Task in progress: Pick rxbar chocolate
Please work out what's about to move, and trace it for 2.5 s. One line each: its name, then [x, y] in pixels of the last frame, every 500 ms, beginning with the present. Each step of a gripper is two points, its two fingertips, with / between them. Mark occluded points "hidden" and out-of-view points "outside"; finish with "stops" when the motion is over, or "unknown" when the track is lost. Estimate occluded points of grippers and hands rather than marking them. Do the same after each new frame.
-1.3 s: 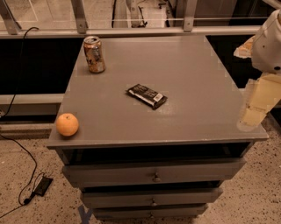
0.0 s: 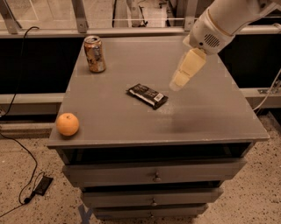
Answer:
robot gripper: [174, 87]/[184, 42] [160, 97]/[173, 56] [153, 109]/[165, 73] [150, 116]/[159, 86] [149, 112]/[157, 89] [149, 109]/[155, 92]

